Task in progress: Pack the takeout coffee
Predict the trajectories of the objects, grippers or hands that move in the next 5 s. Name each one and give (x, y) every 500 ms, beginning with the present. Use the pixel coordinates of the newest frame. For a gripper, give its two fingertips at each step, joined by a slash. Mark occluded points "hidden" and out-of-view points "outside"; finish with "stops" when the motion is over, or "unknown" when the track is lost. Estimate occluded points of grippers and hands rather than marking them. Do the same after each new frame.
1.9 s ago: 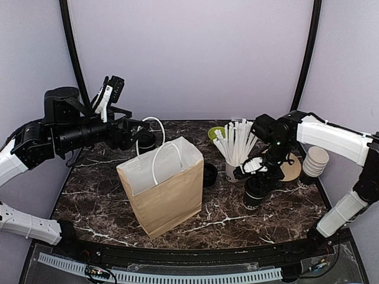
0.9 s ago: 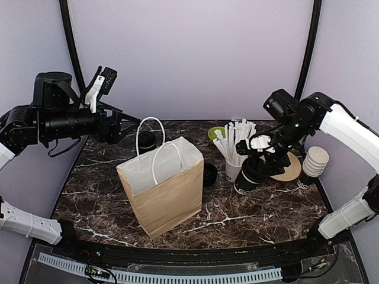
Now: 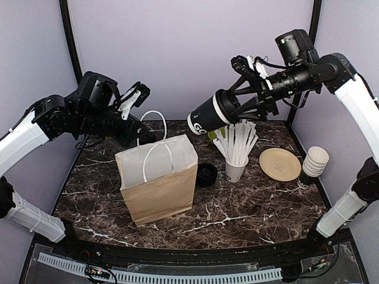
brown paper bag: (158, 179) (154, 177) (154, 184) (153, 178) (151, 175) (149, 176) (146, 178) (149, 187) (153, 196) (160, 210) (159, 208)
black lidded coffee cup: (213, 112) (183, 132) (187, 120) (182, 125) (177, 133) (174, 142) (170, 152) hidden hidden hidden hidden
cardboard cup carrier: hidden (162, 182) hidden (155, 183) (152, 184) (148, 185) (144, 187) (146, 193) (147, 200) (152, 204) (151, 203)
left gripper: (148, 131)/(146, 136) (155, 133)/(152, 138) (150, 135)/(148, 139) (147, 130)/(145, 136) (146, 129)/(145, 135) (149, 132)/(148, 137) (151, 135)/(150, 139) (148, 135)/(146, 139) (144, 134)/(142, 139) (138, 130)/(136, 135) (138, 148)/(136, 153)
right gripper: (223, 98)/(232, 117) (189, 116)/(199, 135) (193, 105)/(202, 126) (188, 109)/(198, 131) (183, 118)/(192, 140) (177, 129)/(187, 149) (171, 140)/(182, 158) (171, 160)/(180, 177) (171, 181)/(180, 197) (169, 195)/(177, 210) (166, 193)/(175, 208)

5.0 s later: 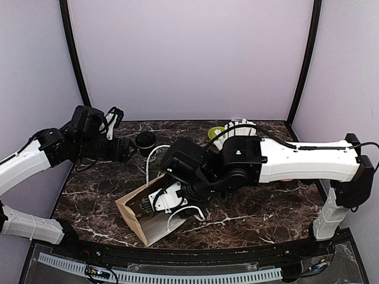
brown paper bag: (159, 208) (159, 208) (152, 196) (156, 202) (162, 209) (161, 205) (159, 202) (159, 201) (161, 202) stops
left gripper: (137, 147)/(135, 152) (146, 161)/(144, 166) (125, 146)/(123, 150) (132, 150)/(130, 154) (146, 158)/(143, 163) (148, 159)/(145, 164) (149, 164)/(146, 169) (150, 166)/(147, 171) (151, 165)/(148, 172) stops
right gripper: (166, 193)/(175, 208) (163, 192)/(172, 207) (152, 189)/(160, 207) (154, 193)/(163, 210) (160, 197)/(169, 212) (160, 192)/(168, 208) stops

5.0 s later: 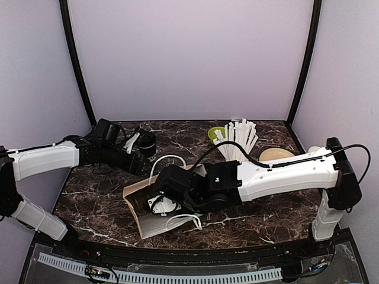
brown paper bag: (163, 202) (161, 201) (167, 197) (169, 192) (164, 185) (164, 196) (158, 209) (155, 211) (160, 208) (164, 204) (169, 200)
cardboard cup carrier: (152, 198) (150, 197) hidden hidden (155, 193) (161, 206) hidden hidden (165, 221) (168, 217) (170, 213)
left gripper: (152, 167)/(149, 175) (157, 169)/(154, 176) (161, 167)/(158, 174) (162, 166)/(159, 172) (150, 158)/(147, 164) (141, 154)/(139, 158) (137, 151)/(136, 156) (136, 151)/(133, 155) (134, 137)/(132, 141) (139, 140)/(138, 144) (145, 143)/(144, 146)
right gripper: (158, 192)/(167, 206) (158, 189)/(166, 205) (160, 189)/(169, 204) (161, 187)/(170, 202) (163, 183)/(173, 198) (167, 190)/(180, 202) (160, 203)/(175, 212) (158, 205)/(172, 215) (161, 204)/(176, 214) (165, 201)/(181, 210) (169, 198)/(187, 206)

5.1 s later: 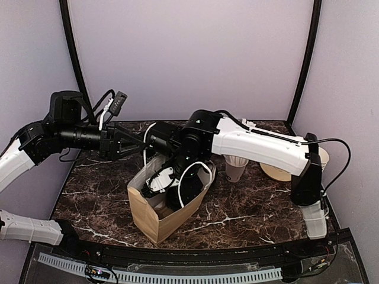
brown paper bag: (167, 199) (165, 189) (163, 180) (160, 181) (156, 200) (156, 211) (168, 184) (161, 177) (158, 176) stops
black lidded coffee cup: hidden hidden hidden (176, 187) (175, 197) (175, 206) (176, 189) hidden hidden hidden hidden
cardboard cup carrier: (169, 212) hidden hidden hidden (162, 196) (160, 202) (160, 196) hidden hidden hidden hidden
left gripper: (146, 144)/(144, 147) (150, 135)/(149, 139) (155, 127)/(154, 131) (156, 132)/(154, 136) (149, 161)/(147, 165) (152, 173)/(150, 176) (170, 141)/(168, 145) (160, 128)/(159, 132) (145, 119)/(144, 123) (129, 106)/(128, 109) (121, 112)/(120, 115)
right gripper: (168, 198)/(187, 205) (176, 178)/(193, 183) (184, 159)/(200, 161) (203, 137)/(220, 138) (243, 110)/(261, 113) (244, 111)/(261, 113) (254, 117)/(269, 119) (262, 121)/(277, 123) (248, 111)/(256, 118) (221, 100)/(220, 117) (186, 132)/(191, 150)

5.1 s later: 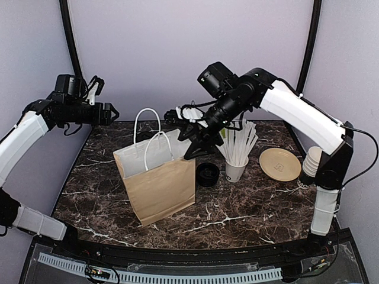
brown paper bag: (158, 176) (166, 180) (179, 183) stops
black lidded coffee cup: (146, 145) (146, 145) (146, 145) (146, 145) (146, 145) (146, 145) (144, 146) (126, 162) (127, 190) (128, 195) (127, 198)
left gripper: (119, 114)/(118, 117) (123, 118)/(122, 121) (134, 122)/(132, 125) (147, 124)/(143, 129) (155, 131)/(145, 140) (155, 135)/(141, 142) (153, 138)/(138, 143) (133, 151)/(118, 160) (135, 178)/(119, 187) (136, 181)/(122, 189) (135, 180)/(123, 185)
right gripper: (179, 138)/(185, 157) (192, 157)/(193, 163) (206, 159)/(209, 170) (208, 145)/(216, 166) (210, 143)/(217, 164) (210, 144)/(216, 164) (210, 144)/(216, 163) (210, 142)/(216, 162) (210, 141)/(216, 162) stops

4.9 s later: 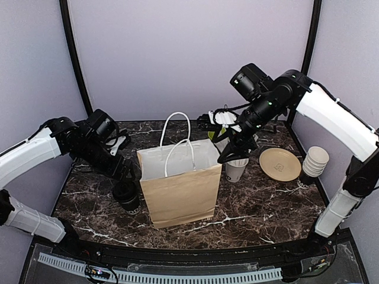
brown paper bag: (180, 182) (180, 182) (180, 182) (180, 182) (180, 182) (180, 182) (178, 176) (165, 169) (161, 165) (161, 167) (162, 169)
black lidded coffee cup: (127, 198) (127, 198) (127, 198) (127, 199) (126, 199) (117, 177) (110, 137) (110, 111) (118, 105) (126, 115) (131, 128)
left gripper: (136, 177)/(124, 183) (134, 186)/(120, 192) (135, 188)/(120, 194) (136, 190)/(120, 196) (135, 190)/(118, 197) (124, 165)/(109, 174) (114, 127)/(103, 140) (110, 101)/(103, 118) (110, 95)/(105, 112) (115, 104)/(110, 121) (123, 116)/(115, 132)
right gripper: (212, 141)/(219, 162) (212, 141)/(219, 162) (212, 139)/(218, 160) (212, 138)/(218, 159) (213, 125)/(217, 146) (184, 126)/(187, 131) (173, 115)/(175, 118) (162, 113)/(163, 117) (158, 114)/(160, 118) (157, 116)/(159, 120) (156, 118)/(158, 121)

